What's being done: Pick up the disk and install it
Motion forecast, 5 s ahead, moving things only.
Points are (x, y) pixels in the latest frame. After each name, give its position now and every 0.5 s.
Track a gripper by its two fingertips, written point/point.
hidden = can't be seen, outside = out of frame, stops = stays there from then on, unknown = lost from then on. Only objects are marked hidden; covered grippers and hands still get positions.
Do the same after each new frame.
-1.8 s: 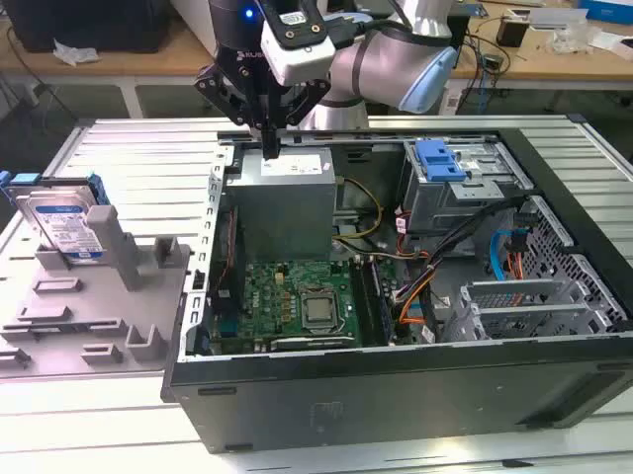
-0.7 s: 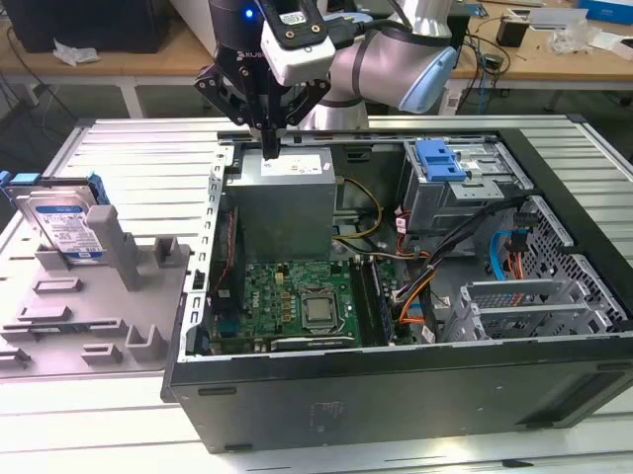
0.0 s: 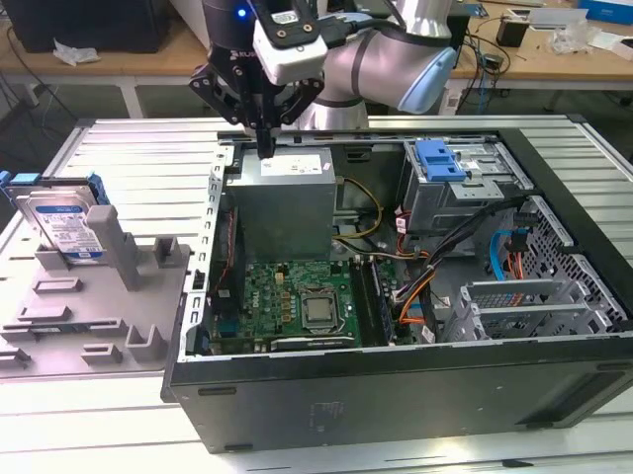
gripper: (267, 155)/(266, 155) (252, 153)/(252, 153) (238, 151)/(238, 151) (222, 149)/(221, 149) (206, 147)/(206, 147) (187, 145)/(187, 145) (172, 143)/(172, 143) (153, 142)/(152, 142) (133, 142)/(132, 142) (116, 141)/(116, 141) (99, 140)/(98, 140)

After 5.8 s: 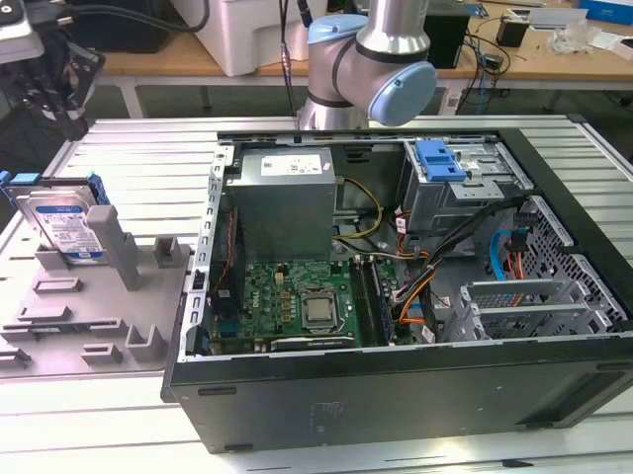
gripper: (75, 139)/(75, 139) (59, 138)/(58, 138) (39, 137)/(38, 137) stops

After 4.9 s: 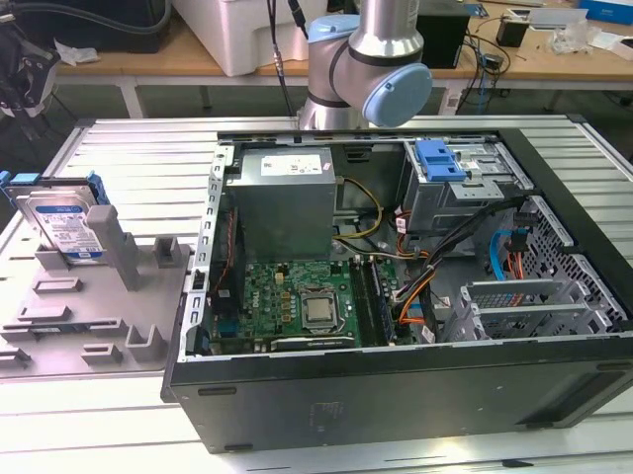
gripper: (35, 137)/(34, 137) (35, 137)/(34, 137) (34, 137)/(32, 137) (44, 137)/(21, 136) (44, 137)/(21, 136) (49, 136)/(15, 135) (48, 136)/(13, 135) stops

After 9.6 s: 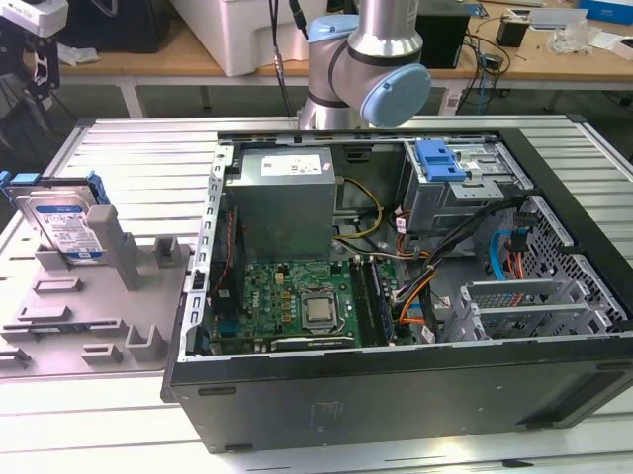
gripper: (42, 132)/(8, 148) (41, 132)/(9, 149) (40, 132)/(11, 150) (38, 132)/(13, 151) (36, 132)/(15, 151) (35, 132)/(16, 152) (34, 133)/(17, 152) (34, 133)/(17, 152) (27, 133)/(10, 153) (25, 137)/(7, 156) (25, 141)/(7, 160)

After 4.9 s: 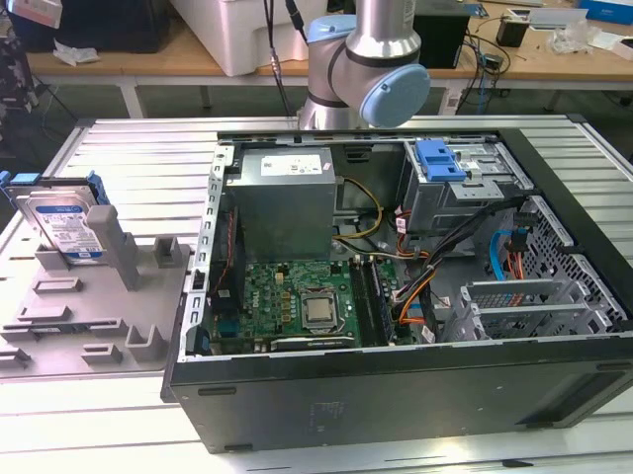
gripper: (25, 140)/(7, 160) (24, 143)/(6, 163) (23, 147)/(6, 167) (22, 151)/(7, 172) (22, 152)/(8, 172) (23, 153)/(8, 173) (24, 155)/(9, 175) (26, 158)/(12, 178) (27, 160)/(13, 181) (28, 162)/(14, 183) (29, 165)/(15, 185)

